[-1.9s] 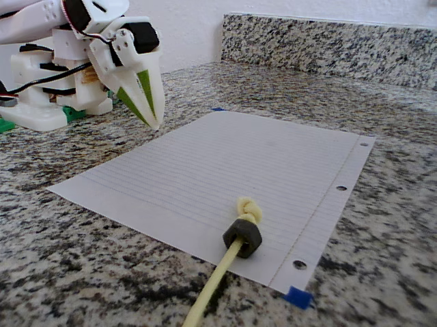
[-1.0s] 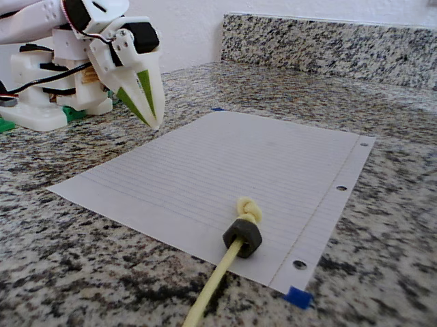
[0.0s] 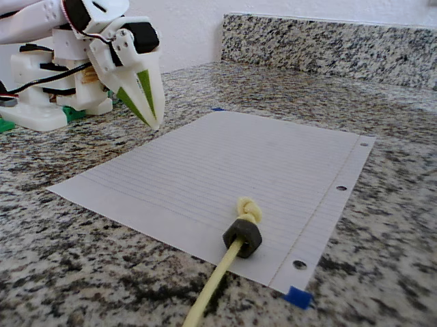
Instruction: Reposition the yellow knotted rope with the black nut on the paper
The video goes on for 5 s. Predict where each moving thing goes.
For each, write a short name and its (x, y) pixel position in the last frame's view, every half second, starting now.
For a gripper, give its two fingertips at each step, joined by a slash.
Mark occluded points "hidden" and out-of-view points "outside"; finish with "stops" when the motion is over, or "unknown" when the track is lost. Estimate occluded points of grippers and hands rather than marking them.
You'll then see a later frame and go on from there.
yellow knotted rope with black nut: (231, 255) (231, 255) (231, 255) (231, 255) (231, 255) (231, 255) (231, 255) (231, 255) (220, 256) (207, 258) (193, 260)
white gripper with green fingers: (155, 129)/(159, 127) (170, 95)/(175, 92) (184, 76)/(191, 71) (191, 115)/(209, 111) (198, 154)/(228, 151) (207, 187)/(245, 185) (219, 196)/(257, 192) (232, 204)/(269, 200) (231, 211)/(265, 209) (226, 218)/(256, 218) (222, 224)/(247, 227)

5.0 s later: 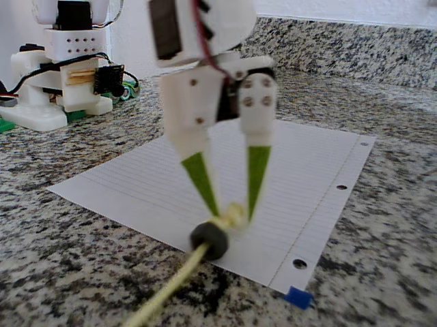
yellow knotted rope with black nut: (193, 260) (123, 197) (53, 133) (114, 128) (175, 123) (180, 137) (184, 152) (189, 151) (194, 145) (201, 152) (207, 161)
white gripper with green fingers: (222, 224)/(247, 227) outside outside outside (200, 20)/(212, 5) (206, 57)/(218, 46) (211, 95)/(223, 87) (217, 101)/(228, 92) (222, 100)/(233, 88) (222, 101)/(242, 82) (220, 102)/(253, 75)

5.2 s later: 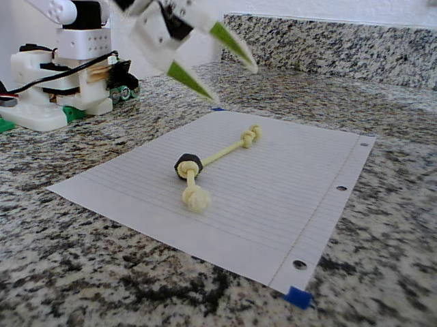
yellow knotted rope with black nut: (210, 165) (210, 165) (210, 165) (210, 165) (210, 165) (195, 155) (181, 145) (166, 129) (152, 102) (145, 83) (154, 81)
white gripper with green fingers: (219, 103)/(257, 72) (196, 121)/(247, 107) (181, 143)/(236, 139) (177, 172)/(225, 169) (173, 202)/(213, 198) (158, 163)/(191, 155) (143, 125)/(169, 111) (135, 102)/(156, 85) outside outside outside

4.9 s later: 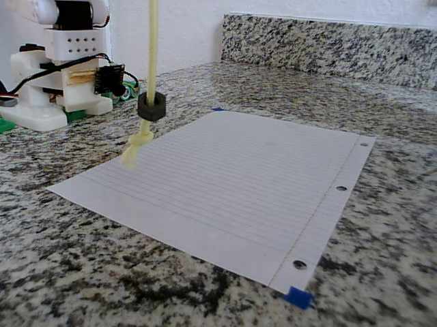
yellow knotted rope with black nut: (150, 78) (169, 93) (188, 107) (207, 121) (203, 134) (201, 140) (201, 140) (199, 140) (197, 140) stops
white gripper with green fingers: outside outside outside (238, 66)/(243, 57) (238, 69)/(244, 57) (210, 91)/(217, 82) (165, 127)/(172, 123) (159, 114)/(166, 111) (154, 102)/(160, 99) (148, 89)/(154, 87) (140, 128)/(147, 126)

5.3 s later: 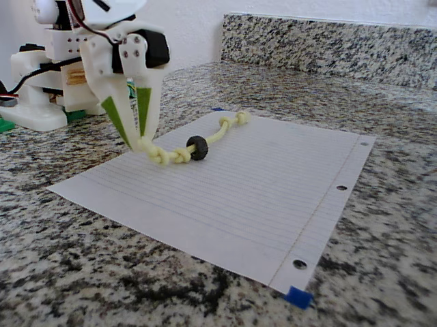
white gripper with green fingers: (135, 152)/(143, 149) (135, 149)/(142, 147) (136, 146)/(142, 144) (141, 142)/(146, 140) (145, 138)/(150, 135) (149, 134)/(153, 132) (151, 132)/(155, 130) stops

